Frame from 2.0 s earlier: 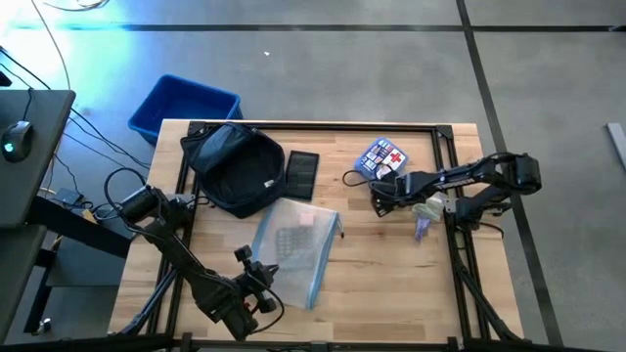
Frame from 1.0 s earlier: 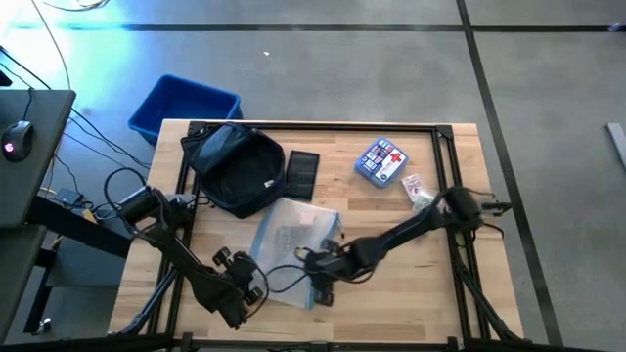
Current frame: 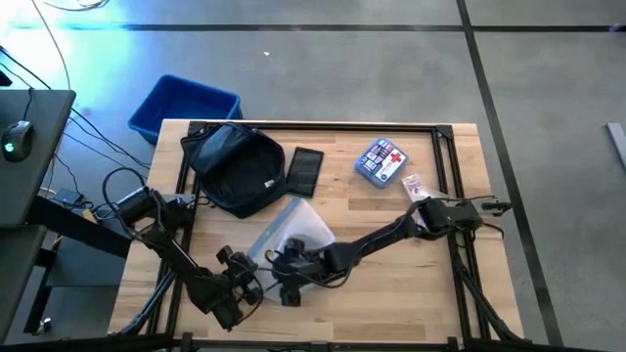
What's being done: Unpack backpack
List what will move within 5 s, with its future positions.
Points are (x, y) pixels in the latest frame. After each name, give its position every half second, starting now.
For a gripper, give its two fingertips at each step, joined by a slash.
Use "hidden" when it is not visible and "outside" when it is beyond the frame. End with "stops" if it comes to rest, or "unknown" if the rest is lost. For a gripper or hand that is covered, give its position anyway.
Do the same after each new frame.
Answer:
small purple packet: (422, 229) (422, 229) (422, 229) hidden hidden hidden (360, 285) hidden hidden hidden hidden
pale green plastic packet: (429, 205) (429, 205) (429, 205) (429, 205) (429, 205) (426, 208) (422, 224) stops
robot's left gripper: (258, 265)/(258, 265) (256, 266)/(256, 266) (276, 284)/(276, 284) (277, 284)/(277, 284) (276, 285)/(276, 285) (276, 285)/(276, 285) (277, 283)/(277, 283) (266, 274)/(266, 274) (259, 267)/(259, 267) stops
robot's right gripper: (274, 287)/(277, 263) (324, 282)/(326, 259) (392, 233)/(404, 218) (413, 230)/(433, 225) (410, 234)/(425, 231) (409, 239)/(410, 239) (370, 306)/(370, 306) (325, 311)/(325, 311) (286, 274)/(286, 274) (276, 263)/(277, 254) (316, 299)/(316, 279)

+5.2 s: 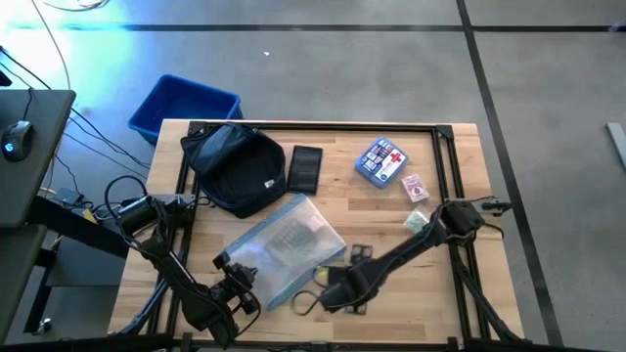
clear zip pouch with blue trim: (285, 251) (285, 251) (285, 251) (285, 251) (285, 251) (282, 248) (276, 240) (276, 237) (277, 238) (277, 232) (277, 229)
pale green plastic packet: (422, 224) (422, 224) (422, 224) hidden (336, 295) hidden hidden hidden hidden hidden hidden
robot's left gripper: (257, 269)/(257, 269) (261, 275)/(261, 275) (262, 275)/(262, 275) (262, 275)/(262, 275) (264, 271)/(264, 271) (256, 277)/(256, 277) (255, 279)/(255, 279) (253, 282)/(253, 282) (249, 282)/(249, 282) stops
robot's right gripper: (355, 285)/(357, 266) (405, 240)/(416, 227) (407, 231)/(422, 225) (374, 253)/(374, 253) (318, 324)/(318, 324) (290, 294)/(290, 293) (260, 260)/(260, 257) (260, 252)/(261, 239) (274, 295)/(271, 285) (257, 257)/(257, 257) (262, 273)/(262, 273)

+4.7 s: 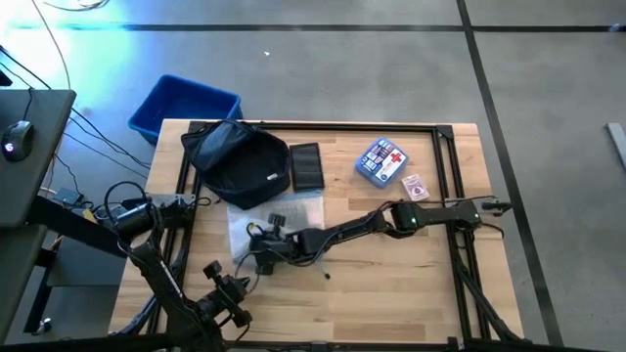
pink playing card box: (415, 188) (415, 188) (415, 188) (415, 188) hidden (394, 210) (377, 215) (365, 219) (365, 219) (367, 212) hidden
robot's left gripper: (250, 277)/(250, 277) (252, 277)/(252, 277) (256, 278)/(256, 278) (257, 279)/(257, 279) (264, 279)/(264, 279) (265, 281)/(265, 281) (264, 281)/(264, 281) (265, 281)/(265, 281) (265, 282)/(265, 282) stops
robot's right gripper: (256, 240)/(256, 240) (278, 304)/(278, 304) (341, 255)/(341, 255) (394, 203)/(394, 203) (414, 190)/(414, 190) (401, 203)/(401, 203) (386, 215)/(386, 215) (369, 241)/(369, 241) (363, 232)/(373, 223) (376, 235)/(390, 223) (367, 222)/(384, 213)

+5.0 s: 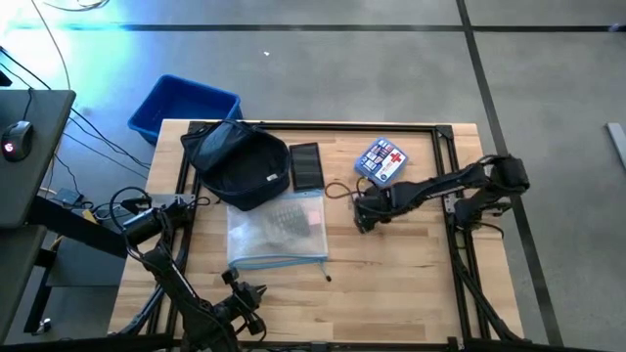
pink playing card box: hidden hidden hidden hidden (382, 230) (382, 228) (382, 227) hidden hidden hidden (377, 242)
robot's left gripper: (267, 286)/(267, 286) (269, 293)/(269, 293) stops
robot's right gripper: (367, 222)/(384, 213) (360, 217)/(377, 210) (371, 224)/(389, 217) (374, 225)/(389, 213) (372, 236)/(388, 225) (370, 234)/(386, 226) (368, 231)/(385, 221) (374, 232)/(389, 221) (372, 239)/(381, 228) (365, 250)/(369, 244) (368, 248)/(382, 231)

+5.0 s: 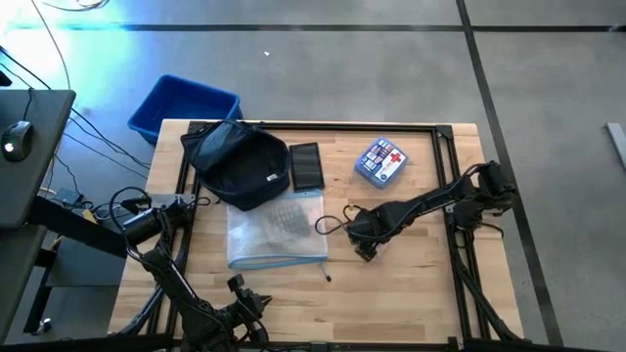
clear zip pouch with blue trim: (277, 230) (277, 230) (277, 230) (277, 230) (280, 231) (292, 236) (303, 242) (300, 242) (293, 244) (289, 249) (288, 252)
pink playing card box: (377, 242) (357, 254) (337, 265) (330, 275) (323, 284) (318, 289) hidden hidden hidden hidden hidden
robot's left gripper: (271, 297)/(271, 297) (271, 298)/(271, 298) (278, 292)/(278, 295) (270, 254)/(267, 265) (261, 243)/(261, 244) (297, 255)/(297, 255) (314, 253)/(314, 253) (307, 253)/(307, 253) (297, 263)/(297, 263) (275, 265)/(276, 274) (232, 266)/(235, 272)
robot's right gripper: (368, 248)/(382, 231) (371, 250)/(383, 236) (340, 276)/(346, 259) (329, 290)/(332, 271) (325, 298)/(327, 279) (320, 305)/(318, 284) (312, 280)/(314, 261) (296, 277)/(298, 258) (299, 272)/(303, 254) (304, 278)/(306, 259) (298, 296)/(300, 277)

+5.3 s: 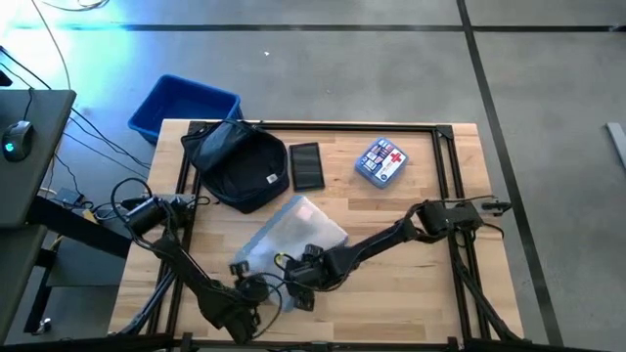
clear zip pouch with blue trim: (290, 252) (284, 253) (276, 255) (270, 257) (270, 257) (271, 257) (271, 255) (270, 254) (273, 251) (283, 253) (291, 255)
robot's left gripper: (260, 285)/(261, 289) (280, 312)/(280, 314) (255, 306)/(255, 306) (230, 290)/(230, 290) (241, 299)/(241, 299) (251, 294)/(251, 294) (256, 293)/(256, 293) (252, 296)/(252, 296) (246, 281)/(246, 281) (247, 250)/(247, 250) (232, 258)/(232, 258)
robot's right gripper: (296, 289)/(300, 270) (285, 287)/(289, 266) (275, 295)/(277, 271) (298, 281)/(302, 262) (281, 290)/(282, 274) (329, 259)/(325, 247) (332, 226)/(325, 215) (316, 224)/(309, 216) (327, 237)/(327, 237) (337, 276)/(336, 276) (341, 304)/(334, 291)

